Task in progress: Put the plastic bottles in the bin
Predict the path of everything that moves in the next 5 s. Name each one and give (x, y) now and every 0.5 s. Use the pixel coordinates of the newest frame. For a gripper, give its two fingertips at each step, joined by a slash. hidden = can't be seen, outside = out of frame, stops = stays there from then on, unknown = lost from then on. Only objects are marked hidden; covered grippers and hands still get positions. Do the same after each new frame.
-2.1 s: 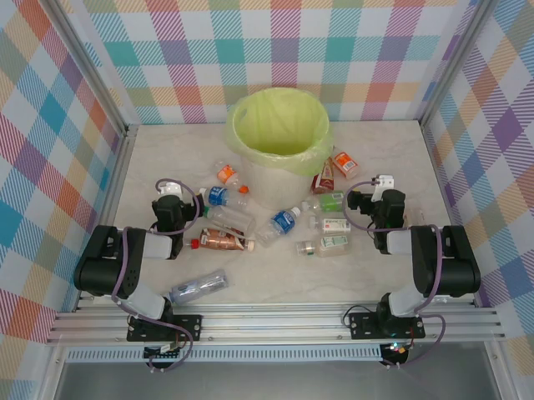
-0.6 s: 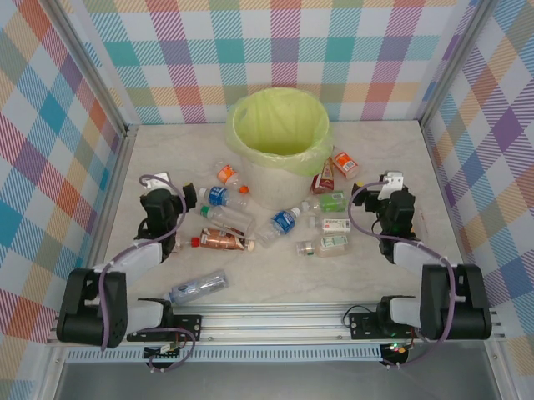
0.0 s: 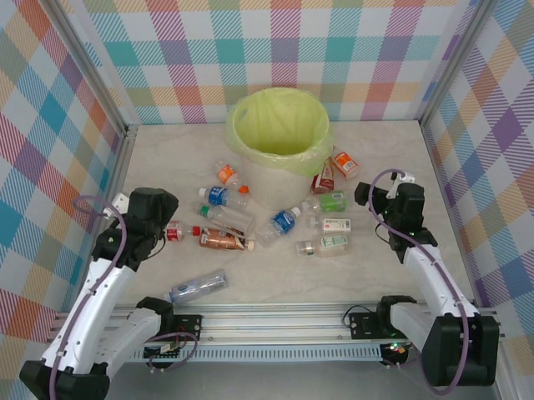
clear bluish bottle: (199, 287) (199, 287) (199, 285) (191, 278) (180, 266) (179, 205) (247, 100) (274, 119) hidden hidden hidden
robot's left gripper: (142, 224)/(162, 196) (179, 269)/(194, 238) (195, 293)/(203, 262) (197, 290)/(202, 269) (181, 275)/(185, 263) (177, 203)/(188, 192) (235, 94)/(254, 91) (263, 104)/(281, 104) (257, 118)/(289, 119) (230, 103)/(267, 107) (215, 99)/(254, 101)
robot's right gripper: (364, 185)/(391, 193) (363, 191)/(389, 200) (361, 191)/(388, 199) (363, 188)/(391, 196) (363, 188)/(391, 195) (363, 187)/(389, 198) (362, 187)/(386, 201) (364, 197)/(389, 210) (367, 203)/(394, 216) (374, 200)/(404, 212) (396, 199)/(426, 212)

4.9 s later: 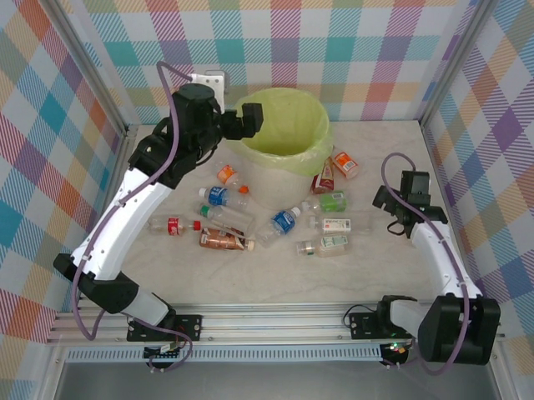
clear bottle with yellow-white label: hidden (415, 225) (412, 224) (405, 221) (391, 189) (349, 118) (319, 122) (291, 138) (282, 153) stops
robot's left gripper: (213, 100)/(251, 102) (221, 113)/(258, 116) (203, 145)/(238, 145) (178, 165)/(213, 158) (152, 192)/(182, 174) (166, 217)/(191, 198) (180, 228)/(202, 207) (185, 239)/(203, 216) (190, 244)/(204, 219) (198, 244)/(208, 220) (199, 249)/(208, 226)
robot's right gripper: (386, 197)/(416, 209) (397, 209)/(426, 222) (397, 213)/(421, 221) (400, 211)/(417, 216) (391, 178)/(407, 183) (348, 99)/(363, 100) (295, 99)/(308, 97) (266, 123)/(282, 118) (269, 127)/(291, 116) (298, 161)/(323, 143) (308, 173)/(333, 154)

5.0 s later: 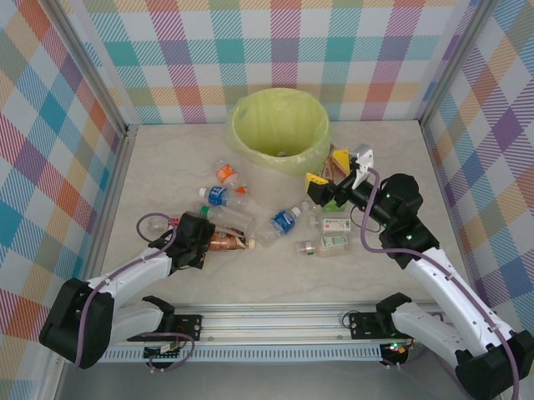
brown bottle with cream cap: (226, 241) (228, 243) (229, 234) (230, 216) (246, 171) (243, 121) (249, 125) (298, 150) hidden hidden hidden
robot's left gripper: (199, 249)/(208, 226) (200, 248)/(206, 232) (199, 233)/(206, 219) (197, 204)/(209, 195) (215, 137)/(228, 137) (203, 92)/(220, 89) (215, 96)/(232, 92) (220, 102)/(246, 96) (210, 117)/(238, 110) (187, 153)/(215, 144) (187, 182)/(212, 169)
robot's right gripper: (308, 173)/(334, 154) (307, 171)/(333, 152) (305, 170)/(331, 151) (289, 180)/(308, 158) (269, 198)/(284, 170) (283, 185)/(306, 160) (301, 177)/(331, 161) (320, 178)/(352, 175) (340, 191)/(369, 200) (360, 205)/(376, 230) (354, 214)/(361, 240)

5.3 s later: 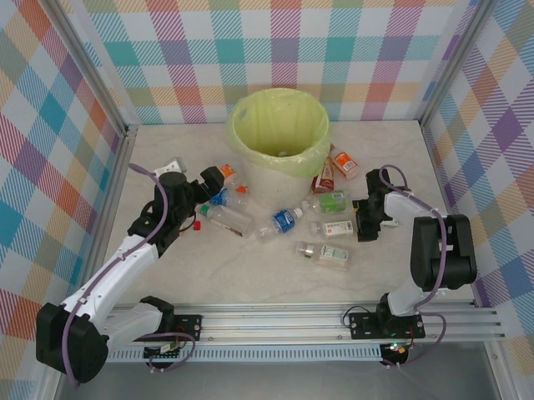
clear bottle with white label: (341, 227) (351, 216) (359, 171) (364, 125) hidden hidden hidden (281, 146) stops
robot's left gripper: (188, 181)/(212, 168) (186, 183)/(211, 170) (175, 191)/(200, 175) (170, 196)/(194, 178) (164, 203)/(187, 184) (164, 206)/(186, 186) (164, 207)/(185, 187) (153, 224)/(170, 198) (158, 236)/(167, 208) (165, 237)/(171, 213) (167, 233)/(172, 216)
robot's right gripper: (357, 214)/(361, 235) (367, 207)/(369, 226) (387, 155)/(393, 173) (357, 79)/(370, 88) (289, 91)/(310, 85) (265, 130)/(286, 108) (264, 125)/(292, 102) (273, 148)/(303, 130) (268, 164)/(292, 144) (274, 163)/(299, 144) (276, 162)/(303, 143)

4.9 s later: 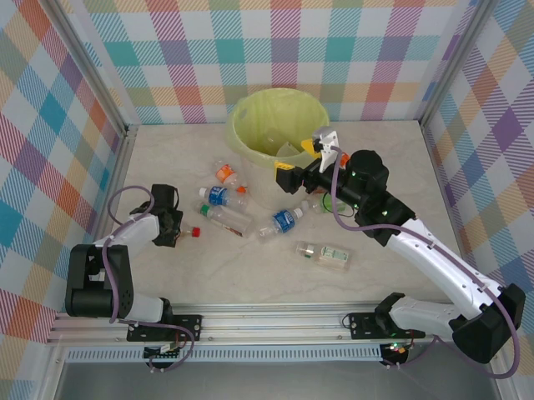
clear bottle with red cap and label: (173, 228) (178, 194) (183, 160) (209, 129) (248, 110) (269, 141) stops
robot's left gripper: (166, 235)/(171, 218) (170, 216)/(178, 201) (169, 168)/(178, 156) (207, 96)/(220, 94) (237, 95)/(253, 96) (228, 104)/(258, 106) (213, 115)/(244, 114) (188, 143)/(219, 136) (165, 177)/(193, 162) (152, 185)/(178, 167) (152, 187)/(177, 167)
robot's right gripper: (276, 162)/(302, 143) (277, 162)/(304, 144) (279, 159)/(307, 146) (282, 158)/(310, 150) (286, 162)/(315, 154) (293, 162)/(323, 155) (292, 163)/(322, 156) (347, 143)/(377, 148) (341, 158)/(368, 159) (339, 159)/(362, 158) (339, 164)/(358, 165)

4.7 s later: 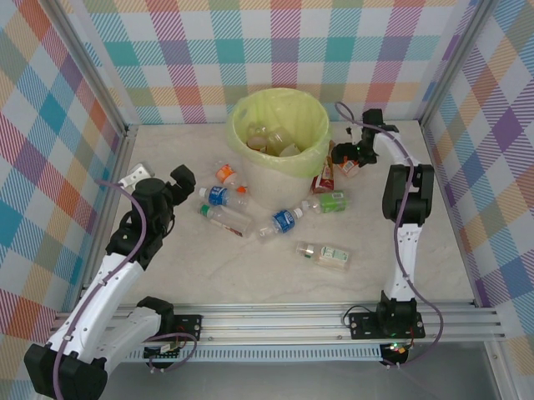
orange-label bottle with wide cap: (345, 162) (345, 153) (351, 151) (361, 117) (357, 88) (326, 82) (283, 138) (273, 152) stops
robot's left gripper: (152, 185)/(177, 167) (156, 188)/(182, 169) (161, 190)/(185, 171) (164, 192)/(187, 172) (169, 196)/(190, 176) (175, 195)/(193, 174) (180, 199)/(198, 178) (182, 207)/(199, 185) (200, 219)/(216, 195) (211, 229)/(227, 206) (218, 225)/(232, 207)
robot's right gripper: (337, 161)/(359, 160) (340, 164)/(356, 165) (344, 161)/(359, 162) (352, 140)/(367, 142) (344, 106)/(360, 106) (313, 105)/(327, 102) (301, 118)/(319, 114) (311, 130)/(337, 124) (325, 138)/(355, 134) (329, 138)/(360, 134) (329, 137)/(361, 134)

